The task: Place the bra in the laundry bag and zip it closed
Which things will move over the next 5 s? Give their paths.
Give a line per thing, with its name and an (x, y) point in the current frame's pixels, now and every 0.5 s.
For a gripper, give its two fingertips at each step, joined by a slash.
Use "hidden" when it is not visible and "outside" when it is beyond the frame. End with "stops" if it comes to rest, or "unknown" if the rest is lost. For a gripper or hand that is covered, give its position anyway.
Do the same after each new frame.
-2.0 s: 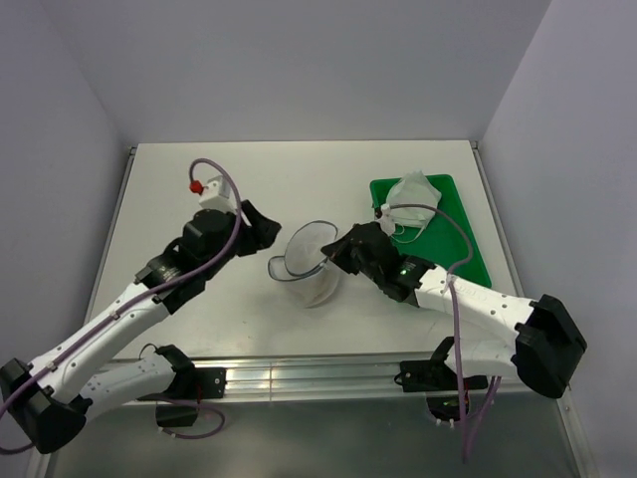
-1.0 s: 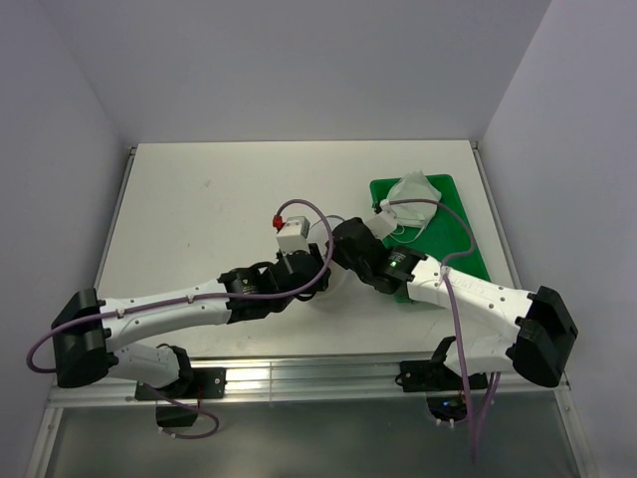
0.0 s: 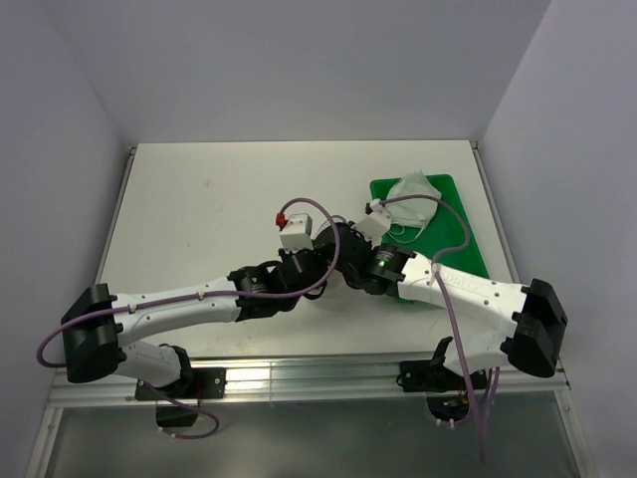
robot's left gripper: (319, 262)/(323, 262) (317, 262)/(318, 262) (303, 262)/(304, 262) (290, 278)/(290, 278) (313, 266)/(321, 266) (316, 257)/(321, 257) (299, 257)/(311, 256) (311, 270)/(320, 268) (315, 266)/(322, 264) stops
robot's right gripper: (329, 247)/(329, 247) (327, 246)/(327, 246) (311, 243)/(311, 243) (330, 232)/(330, 232) (321, 235)/(321, 235) (322, 237)/(322, 237) (319, 237)/(319, 237) (318, 238)/(318, 238) stops

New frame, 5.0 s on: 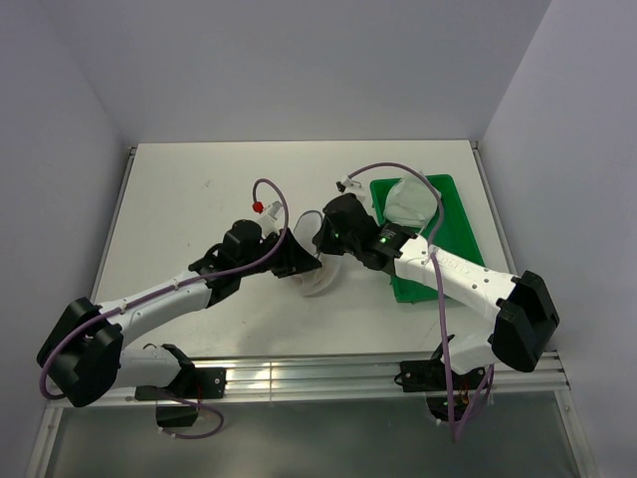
white mesh laundry bag: (317, 254) (317, 254) (316, 255) (314, 254) (304, 265) (301, 274) (300, 279) (300, 280) (298, 270) (294, 259) (289, 263)
robot's left gripper: (316, 264)/(320, 263) (318, 262)/(319, 262) (310, 266)/(310, 266) (290, 273)/(290, 273) (292, 264)/(292, 264) (296, 283)/(296, 283) (307, 306)/(307, 306) (305, 308)/(305, 308) (286, 297)/(286, 297) (274, 285)/(274, 285) (295, 299)/(295, 299)
robot's right gripper: (316, 240)/(316, 240) (319, 240)/(319, 240) (319, 238)/(319, 238) (327, 232)/(327, 232) (316, 221)/(332, 226) (308, 279)/(323, 286) (308, 291)/(321, 301) (310, 294)/(310, 294) (322, 267)/(322, 267) (307, 225)/(313, 226) (319, 250)/(334, 254)

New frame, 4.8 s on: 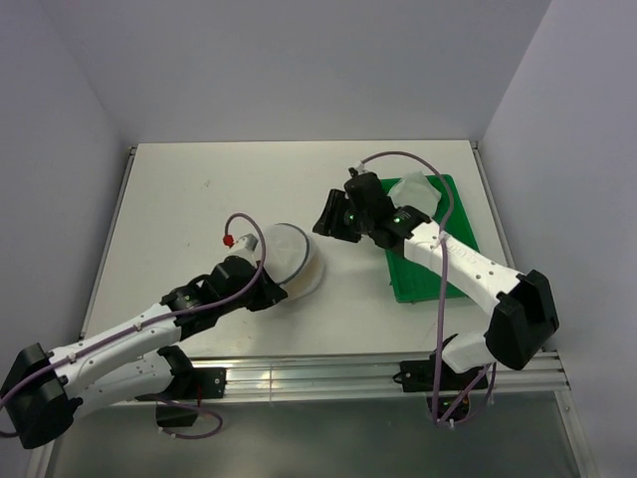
white mesh laundry bag: (290, 262) (287, 265) (285, 267) (290, 261) (290, 258) (288, 261) (291, 265) (296, 264) (300, 261) (301, 258) (307, 257)
robot's left gripper: (286, 293)/(286, 293) (306, 293)/(306, 293) (309, 293)/(309, 293) (290, 288)/(290, 288) (270, 283)/(270, 283) (290, 293)/(290, 293) (313, 291)/(313, 291) (311, 290)/(311, 290) (284, 287)/(284, 287) (282, 284)/(283, 283) (256, 272)/(278, 266)
robot's right gripper: (314, 229)/(329, 233) (307, 274)/(321, 279) (301, 277)/(307, 280) (309, 262)/(309, 262) (307, 241)/(315, 243) (314, 248)/(331, 254) (306, 276)/(322, 284) (307, 275)/(307, 275) (313, 260)/(313, 260) (313, 257)/(313, 257) (308, 250)/(333, 262)

